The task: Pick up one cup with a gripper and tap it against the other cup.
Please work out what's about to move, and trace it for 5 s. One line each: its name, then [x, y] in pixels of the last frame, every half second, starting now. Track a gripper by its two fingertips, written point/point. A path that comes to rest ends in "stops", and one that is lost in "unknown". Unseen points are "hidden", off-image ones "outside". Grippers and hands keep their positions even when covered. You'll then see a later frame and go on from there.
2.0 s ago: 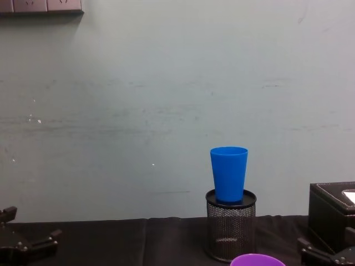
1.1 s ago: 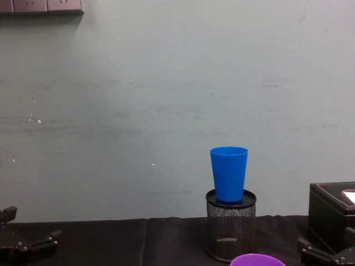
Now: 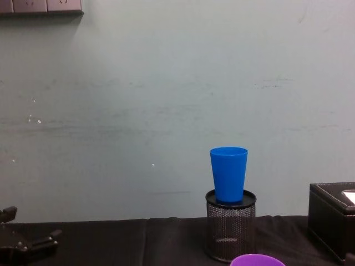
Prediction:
purple plastic cup: [257, 262] [257, 262] [257, 262] [257, 262] [255, 261] [254, 255] [253, 247] [250, 230] [245, 205] [245, 203] [245, 202]
robot's right gripper: outside/[346, 259] outside outside outside/[268, 263] outside/[261, 259] outside/[257, 261] [228, 265]/[258, 247] [218, 216]/[249, 201] [212, 185]/[243, 173] stops

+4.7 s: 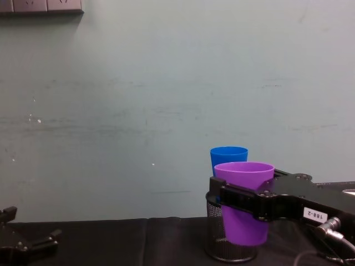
purple plastic cup: [245, 202] [245, 202] [245, 202] [245, 202] [245, 202] [245, 202] [245, 202] [245, 202] [247, 202] [240, 198] [236, 190]
robot's right gripper: [212, 185]/[243, 173] [212, 185]/[243, 173] [212, 185]/[243, 173] [212, 185]/[243, 173] [212, 185]/[243, 173] [212, 185]/[243, 173] [212, 185]/[243, 173] [212, 185]/[243, 173] [216, 189]/[246, 177] [213, 184]/[242, 174] [211, 173]/[239, 165]

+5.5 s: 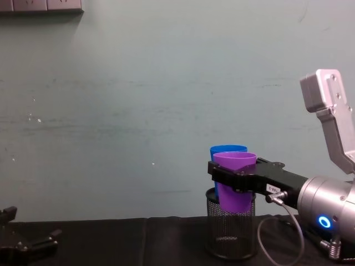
purple plastic cup: [235, 181] [234, 175] [234, 170] stops
robot's right gripper: [211, 167]/[239, 160] [211, 161]/[238, 155] [211, 156]/[239, 151] stops

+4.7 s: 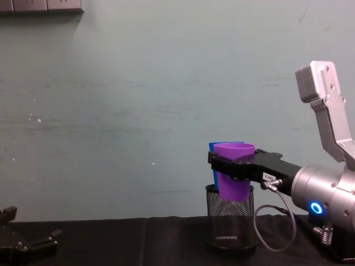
purple plastic cup: [234, 170] [234, 170] [234, 170] [237, 174] [241, 192] [246, 211] [251, 233] [254, 252] [254, 257] stops
black mesh pen holder: [231, 217] [231, 217] [231, 217] [231, 219] [231, 221] [231, 224] stops
robot's right gripper: [211, 157]/[238, 151] [211, 157]/[238, 151] [211, 157]/[238, 151] [213, 155]/[241, 149] [213, 172]/[241, 163] [217, 196]/[246, 183] [220, 220]/[250, 205] [224, 249]/[254, 233] outside/[255, 249] outside/[253, 254] outside/[253, 254]

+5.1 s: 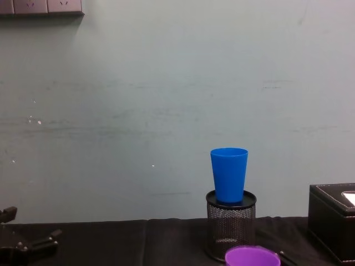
robot's right gripper: outside/[254, 253] outside/[258, 252] [212, 260]/[254, 236] [213, 233]/[256, 211] [231, 203]/[273, 185] [260, 206]/[302, 191] [273, 215]/[314, 201] stops

